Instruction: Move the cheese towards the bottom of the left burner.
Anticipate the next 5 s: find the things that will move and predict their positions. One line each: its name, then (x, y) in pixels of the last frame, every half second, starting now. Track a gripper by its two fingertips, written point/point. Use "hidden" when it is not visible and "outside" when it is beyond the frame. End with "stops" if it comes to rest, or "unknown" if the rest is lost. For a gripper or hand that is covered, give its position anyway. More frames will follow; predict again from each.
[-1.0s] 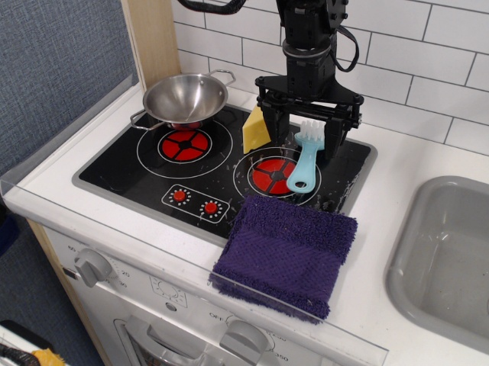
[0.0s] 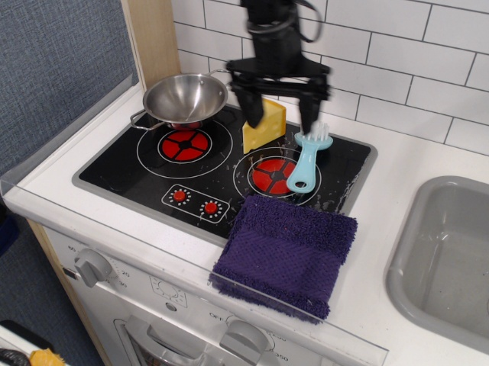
yellow cheese wedge: (264, 125) (264, 125) (264, 125) (264, 123) (265, 120) (214, 118) (133, 160) (130, 169) (139, 169) stops
black robot gripper: (254, 127)/(307, 133) (226, 102)/(275, 112) (235, 123)/(281, 136) (242, 135)/(272, 143) (243, 136)/(270, 142) (192, 134)/(222, 140) (110, 169)/(138, 180) (105, 177)/(136, 189) (107, 175)/(150, 193) (109, 165)/(154, 182) (110, 163)/(156, 180)

